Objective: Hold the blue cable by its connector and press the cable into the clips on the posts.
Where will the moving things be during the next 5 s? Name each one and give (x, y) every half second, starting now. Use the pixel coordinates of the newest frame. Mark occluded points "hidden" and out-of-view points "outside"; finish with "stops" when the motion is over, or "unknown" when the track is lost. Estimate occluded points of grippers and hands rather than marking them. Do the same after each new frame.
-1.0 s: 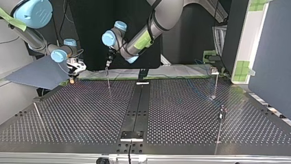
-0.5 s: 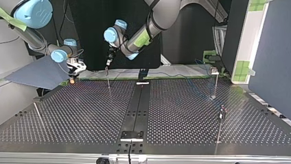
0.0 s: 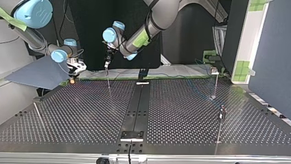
robot's left gripper: (107, 65) (109, 64) (108, 64) (108, 64) (109, 61) (104, 61) (106, 62) (111, 59) (114, 57) (119, 54) (123, 50)

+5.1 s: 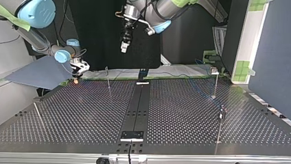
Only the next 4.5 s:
robot's left gripper: (124, 50) (129, 46) (137, 40) (147, 30) (155, 25) (154, 27) stops
robot's right gripper: (79, 80) (79, 80) (80, 80) (77, 82) (72, 86) (69, 85) stops

